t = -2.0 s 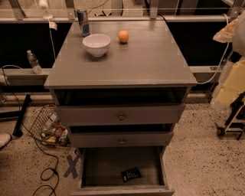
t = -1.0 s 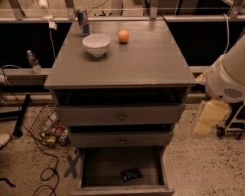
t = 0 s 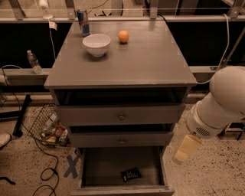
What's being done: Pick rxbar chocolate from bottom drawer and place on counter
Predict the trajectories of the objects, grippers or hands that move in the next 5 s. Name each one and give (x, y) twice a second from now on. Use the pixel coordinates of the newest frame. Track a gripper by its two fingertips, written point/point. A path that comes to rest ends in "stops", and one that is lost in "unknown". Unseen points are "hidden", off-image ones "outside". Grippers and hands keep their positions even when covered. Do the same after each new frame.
robot gripper: (188, 116)/(176, 161) (169, 129)/(159, 171) (160, 135)/(150, 175) (155, 138)/(146, 176) (152, 141)/(144, 177) (153, 149)/(144, 181) (153, 157)/(143, 185) (151, 163)/(142, 190) (148, 162)/(140, 189) (144, 160)/(138, 187) (139, 155)/(135, 183)

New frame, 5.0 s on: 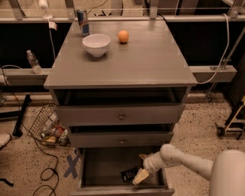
robot gripper: (139, 155)/(135, 183) (136, 154)/(132, 182) (134, 154)/(130, 181) (133, 155)/(129, 182) (133, 156)/(130, 183) (132, 158)/(129, 184) (131, 159)/(129, 185) (130, 161)/(128, 185) (128, 164)/(127, 181) (127, 166)/(125, 178) (126, 167)/(125, 177)

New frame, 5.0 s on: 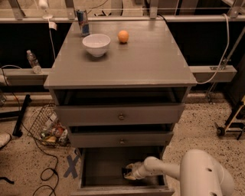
black rxbar chocolate bar: (131, 173) (132, 171) (134, 167) (137, 164) (140, 164) (143, 164) (143, 163) (143, 159) (143, 158) (144, 156) (146, 153)
robot gripper: (126, 167)/(125, 177) (127, 166)/(126, 175) (129, 161)/(128, 171) (131, 158)/(130, 168) (134, 158)/(133, 168) (136, 158)/(136, 168) (137, 157)/(137, 168) (136, 154)/(137, 165) (136, 153)/(137, 164) (138, 151)/(139, 163) (139, 146)/(140, 159)

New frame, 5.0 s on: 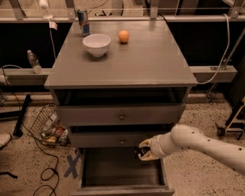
black rxbar chocolate bar: (146, 153) (147, 148) (147, 144) (151, 132) (154, 119) (158, 107) (160, 96) (161, 93) (166, 81) (168, 72) (164, 70)
robot gripper: (139, 146)/(140, 159) (140, 142)/(141, 155) (140, 137)/(142, 150) (142, 125)/(145, 139) (145, 113)/(148, 127) (149, 100)/(152, 115) (149, 90)/(152, 105) (151, 85)/(154, 101) (155, 73)/(158, 89) (156, 64)/(159, 80) (154, 62)/(155, 76)

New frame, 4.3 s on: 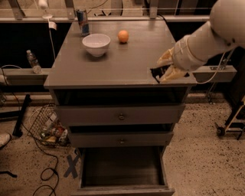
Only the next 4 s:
black rxbar chocolate bar: (169, 73) (165, 71) (162, 69) (159, 67) (158, 69) (157, 70) stops
robot gripper: (157, 65)/(160, 81) (155, 63)/(157, 78) (152, 60)/(153, 74) (150, 59)/(150, 72) (149, 59)/(150, 73) (148, 59)/(150, 75) (149, 51)/(153, 83) (158, 36)/(161, 75) (173, 24)/(175, 65)

